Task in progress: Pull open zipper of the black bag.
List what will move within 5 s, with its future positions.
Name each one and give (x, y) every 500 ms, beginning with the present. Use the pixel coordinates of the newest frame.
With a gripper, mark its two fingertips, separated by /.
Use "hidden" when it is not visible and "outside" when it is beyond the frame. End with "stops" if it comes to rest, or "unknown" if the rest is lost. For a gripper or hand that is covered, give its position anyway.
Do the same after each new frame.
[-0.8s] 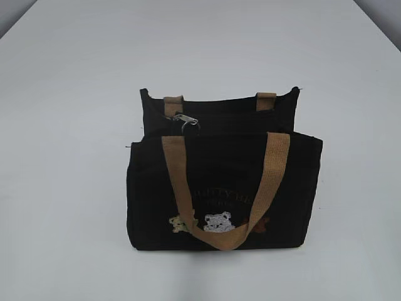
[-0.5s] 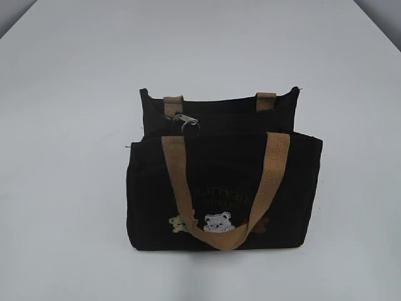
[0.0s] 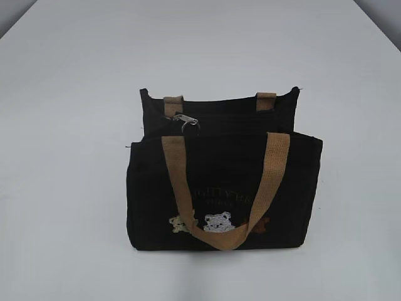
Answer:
black bag with tan handles: (222, 174) (222, 174) (222, 174) (222, 174) (221, 173) (226, 173) (230, 174) stops
robot's left gripper: outside outside outside (101, 90)/(122, 73) (156, 131)/(178, 117) (181, 115)/(186, 113) (186, 105)/(188, 105) stops
robot's right gripper: outside outside outside outside (388, 136)/outside (226, 105)/(244, 81) (196, 120)/(209, 98) (187, 130)/(199, 108) (170, 133)/(182, 109) (196, 136)/(207, 113) (204, 136)/(211, 121)

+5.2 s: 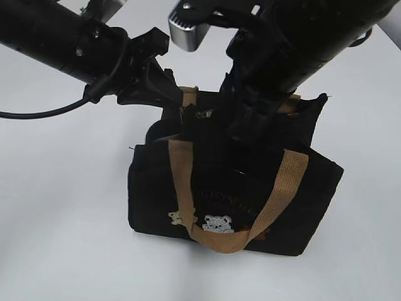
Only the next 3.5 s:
robot's left gripper: (187, 105)/(188, 104) (186, 105)/(188, 105) (185, 107)/(187, 106) (91, 101)/(121, 103) outside stops
robot's right gripper: (212, 129)/(219, 113) (303, 134)/(313, 121) (348, 140)/(361, 131) (366, 138)/outside outside stops

